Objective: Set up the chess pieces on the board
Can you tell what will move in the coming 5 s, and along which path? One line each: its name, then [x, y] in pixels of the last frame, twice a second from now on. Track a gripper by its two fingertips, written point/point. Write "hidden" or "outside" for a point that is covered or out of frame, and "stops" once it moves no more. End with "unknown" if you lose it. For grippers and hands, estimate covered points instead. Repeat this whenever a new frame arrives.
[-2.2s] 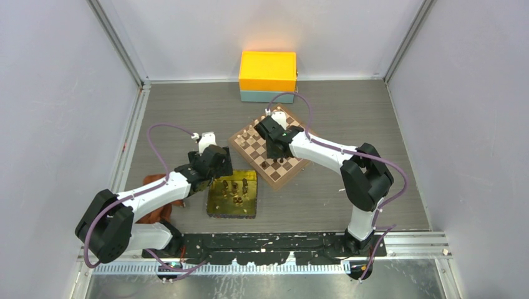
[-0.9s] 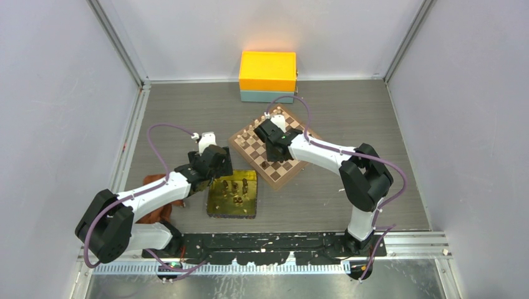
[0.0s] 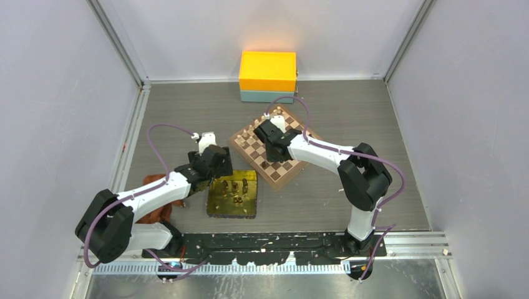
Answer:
robot's right gripper: [274, 158]/[276, 158] [273, 158]/[275, 158] [275, 163]/[278, 162] [274, 163]/[278, 163] [273, 164]/[279, 163] [273, 164]/[279, 163] [273, 164]/[279, 163] [272, 164]/[277, 163] [267, 159]/[272, 158] [263, 161]/[268, 160] [262, 162]/[267, 161]

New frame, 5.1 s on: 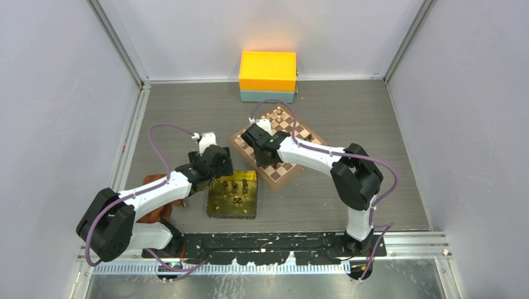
robot's left gripper: [205, 168]/[228, 165] [205, 168]/[228, 165] [205, 168]/[228, 165] [205, 168]/[228, 165] [205, 168]/[228, 165] [205, 168]/[228, 165] [205, 168]/[228, 165] [205, 168]/[228, 164] [201, 164]/[224, 159] [192, 167]/[214, 158] [176, 169]/[196, 156]
robot's right gripper: [262, 162]/[267, 161] [263, 162]/[265, 162] [264, 164]/[266, 163] [268, 165]/[269, 165] [269, 167]/[271, 166] [268, 167]/[272, 166] [267, 167]/[272, 166] [263, 164]/[268, 163] [257, 162]/[262, 161] [244, 164]/[249, 163] [232, 175]/[236, 173]

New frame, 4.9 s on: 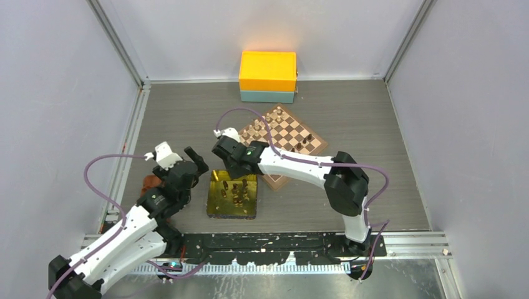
robot's left gripper: [178, 169]/[199, 156] [163, 177]/[181, 161] [162, 179]/[179, 162] [161, 179]/[178, 162] [161, 180]/[178, 163] [161, 180]/[178, 163] [161, 180]/[178, 163] [161, 180]/[178, 163] [160, 181]/[178, 164] [172, 162]/[190, 146] [183, 143]/[200, 127]
robot's right gripper: [233, 174]/[238, 171] [223, 179]/[228, 177] [222, 182]/[227, 179] [222, 183]/[227, 180] [223, 182]/[225, 181] [223, 182]/[225, 181] [224, 180]/[225, 179] [223, 178]/[225, 178] [229, 169]/[230, 168] [256, 161]/[257, 161] [278, 167]/[279, 166]

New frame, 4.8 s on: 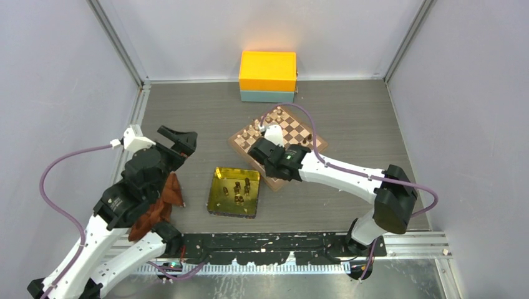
robot's left gripper: [178, 149]/[195, 132] [183, 139]/[201, 124] stops

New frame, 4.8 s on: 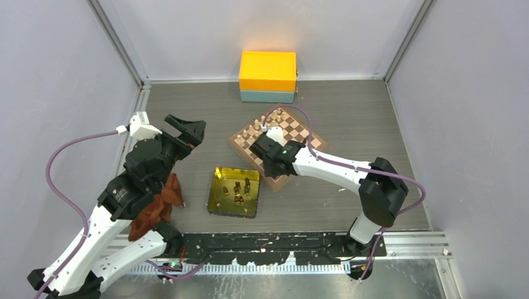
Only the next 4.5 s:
robot's left gripper: [185, 136]/[203, 121] [183, 136]/[201, 122] [176, 141]/[195, 126] [171, 141]/[190, 125] [167, 142]/[187, 126] [161, 142]/[181, 125] stops
robot's right gripper: [270, 171]/[276, 170] [257, 169]/[263, 167] [247, 173]/[252, 171] [243, 176]/[247, 174] [235, 177]/[240, 174] [225, 183]/[229, 180] [223, 188]/[227, 185] [223, 190]/[227, 187] stops

